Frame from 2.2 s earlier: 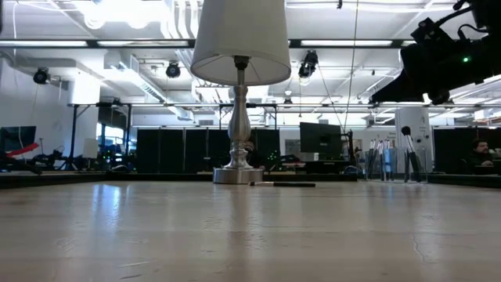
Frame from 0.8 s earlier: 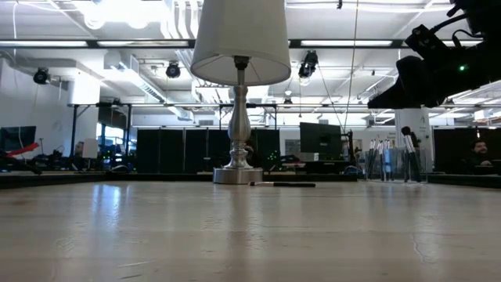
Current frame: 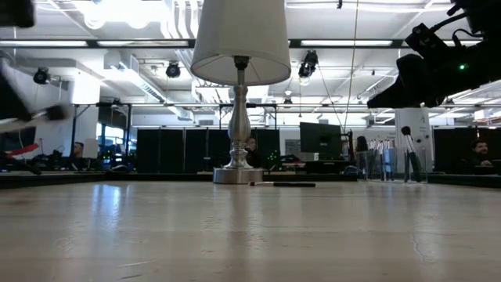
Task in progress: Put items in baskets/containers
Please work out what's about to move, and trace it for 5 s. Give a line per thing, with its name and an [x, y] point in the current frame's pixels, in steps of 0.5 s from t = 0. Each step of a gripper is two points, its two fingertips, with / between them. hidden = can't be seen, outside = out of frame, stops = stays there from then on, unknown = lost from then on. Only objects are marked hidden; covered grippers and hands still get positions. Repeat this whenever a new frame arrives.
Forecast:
large makeup brush: [6, 126] [117, 105] [193, 53] [195, 43] [206, 39] [227, 46] [241, 49] [303, 65] [353, 82] [377, 102] [396, 124]
robot's left gripper: [29, 118]/[29, 116] [156, 81]/[155, 78] [207, 31]/[205, 28] [206, 7]/[204, 4] [210, 4]/[208, 1] [235, 15]/[233, 11] [237, 20]/[235, 13] [194, 10]/[189, 1] [170, 30]/[169, 28] [171, 40]/[171, 40] [171, 40]/[171, 40]
robot's right gripper: [368, 105]/[368, 105] [369, 107]/[369, 107] [356, 104]/[356, 104] [315, 87]/[315, 87] [257, 46]/[258, 59] [211, 33]/[218, 48] [219, 38]/[220, 41] [298, 66]/[300, 68] [344, 80]/[346, 81] [374, 97]/[376, 97] [389, 125]/[392, 126]

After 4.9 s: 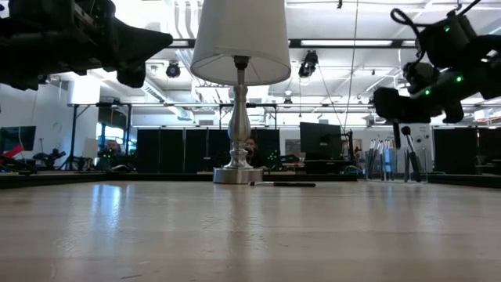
large makeup brush: [395, 120] [402, 140] [400, 143] [401, 150] [402, 156] stops
thin makeup brush: [283, 184] [283, 184] [283, 184] [283, 184] [283, 184] [283, 184] [283, 184] [283, 184] [283, 184] [284, 184] [279, 160]
robot's left gripper: [171, 40]/[171, 40] [171, 42]/[171, 42] [171, 43]/[171, 43] [171, 44]/[171, 44] [171, 52]/[171, 52] [162, 75]/[162, 75] [160, 90]/[160, 90] [167, 97]/[167, 97] [175, 104]/[175, 104] stops
robot's right gripper: [388, 121]/[390, 122] [393, 140]/[397, 140] [389, 141]/[396, 142] [380, 129]/[391, 129] [387, 112]/[387, 112] [324, 126]/[325, 126] [298, 170]/[303, 170] [297, 179]/[301, 179] [302, 183]/[305, 183] [306, 186]/[308, 186] [308, 184]/[308, 184]

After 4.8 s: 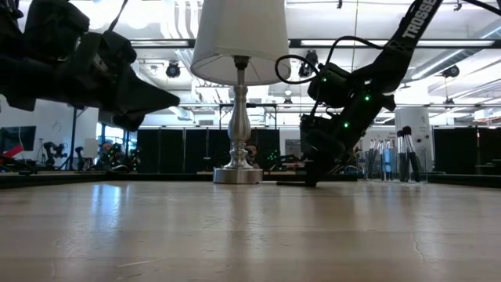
thin makeup brush: [286, 183] [269, 126] [252, 69] [246, 36] [281, 100] [316, 164] [286, 189] [281, 190] [266, 187] [248, 183] [229, 180]
robot's left gripper: [177, 102]/[177, 102] [180, 94]/[180, 94] [205, 65]/[204, 63] [223, 26]/[221, 17] [226, 6]/outside [227, 42]/[227, 42] [231, 129]/[231, 129] [244, 152]/[245, 151] [251, 189]/[252, 189] [227, 219]/[226, 220] [200, 188]/[200, 188]
robot's right gripper: [309, 188]/[309, 188] [296, 162]/[296, 162] [275, 85]/[275, 85] [251, 33]/[251, 34] [230, 26]/[230, 26] [231, 45]/[232, 45] [297, 116]/[297, 116] [340, 127]/[340, 127] [340, 124]/[340, 124] [344, 128]/[344, 128] [346, 133]/[346, 133]

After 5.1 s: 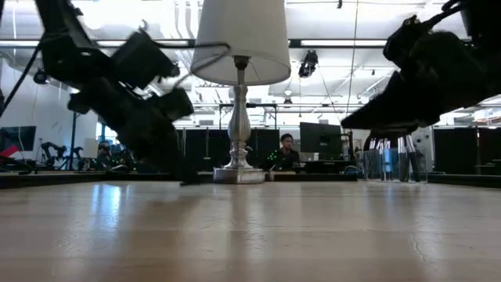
thin makeup brush: [225, 179] [239, 105] [247, 65] [247, 59] [256, 57] [329, 78] [390, 107] [397, 132] [392, 138] [391, 143] [390, 149]
robot's left gripper: [195, 181]/[195, 181] [211, 113]/[211, 112] [225, 83]/[224, 83] [224, 77]/[224, 77] [224, 81]/[224, 78] [206, 66]/[204, 63] [193, 78]/[193, 78] [192, 81]/[192, 81] stops
robot's right gripper: [342, 127]/[342, 127] [290, 109]/[294, 116] [259, 52]/[266, 65] [253, 26]/[261, 39] [258, 32]/[258, 33] [318, 49]/[318, 49] [389, 89]/[389, 89] [392, 119]/[392, 119] [377, 115]/[378, 116] [388, 133]/[388, 133] [379, 126]/[388, 127]

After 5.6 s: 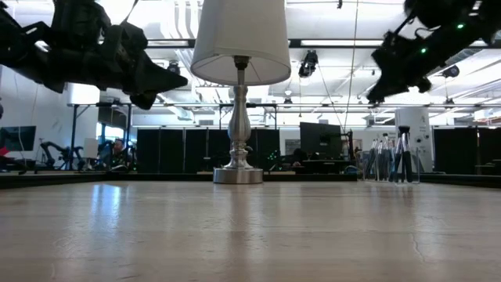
robot's left gripper: [184, 81]/[184, 81] [173, 85]/[173, 85] [160, 96]/[160, 96] [155, 96]/[155, 96] [141, 105]/[141, 105] [131, 95]/[131, 95] [133, 87]/[133, 87] [132, 86]/[132, 86] [134, 93]/[134, 93] stops
robot's right gripper: [369, 100]/[369, 100] [363, 67]/[363, 68] [386, 64]/[386, 64] [382, 75]/[382, 75] [386, 78]/[386, 78] [384, 90]/[384, 90] [383, 85]/[383, 85] [384, 88]/[384, 88] [383, 93]/[383, 93] [382, 99]/[382, 100] [382, 99]/[382, 99]

